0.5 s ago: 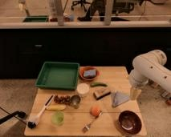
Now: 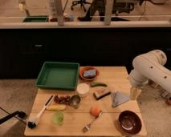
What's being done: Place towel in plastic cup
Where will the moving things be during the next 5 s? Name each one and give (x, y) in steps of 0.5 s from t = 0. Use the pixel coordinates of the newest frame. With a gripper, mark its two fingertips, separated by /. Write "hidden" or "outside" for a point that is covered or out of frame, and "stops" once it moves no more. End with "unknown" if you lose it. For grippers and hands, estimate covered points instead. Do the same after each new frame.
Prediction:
robot's right gripper: (132, 99)/(127, 80) (132, 99)/(127, 80) (132, 99)/(127, 80) (127, 99)/(121, 81) (122, 100)/(117, 82) (119, 101)/(115, 83) (117, 103)/(114, 86) (114, 104)/(111, 87) (114, 104)/(111, 88) (115, 104)/(113, 88) (114, 104)/(112, 88)

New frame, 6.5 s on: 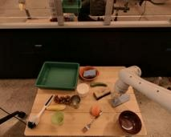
gray folded towel: (120, 99) (120, 99) (120, 99) (120, 99) (120, 100) (121, 101) (121, 101) (121, 102) stops
robot's right gripper: (113, 97)/(113, 94) (115, 102)/(114, 91) (117, 105)/(115, 89) (118, 105)/(116, 89) (118, 104)/(115, 91) (116, 100)/(116, 96) (117, 98)/(117, 97) (118, 97)/(118, 96) (119, 96)/(118, 94) stops

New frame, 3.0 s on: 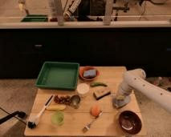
gray folded towel: (121, 101) (121, 102) (121, 102) (121, 102) (120, 103) (120, 103) (120, 103) (120, 104) stops
robot's right gripper: (117, 98)/(117, 97) (118, 97)/(118, 96) (119, 96)/(118, 94) (119, 96)/(119, 93) (118, 96)/(118, 94) (118, 96)/(118, 93) (118, 96)/(118, 94) (117, 96)/(117, 94) (116, 97)/(115, 96) (116, 99)/(116, 98) (115, 100)/(115, 99)

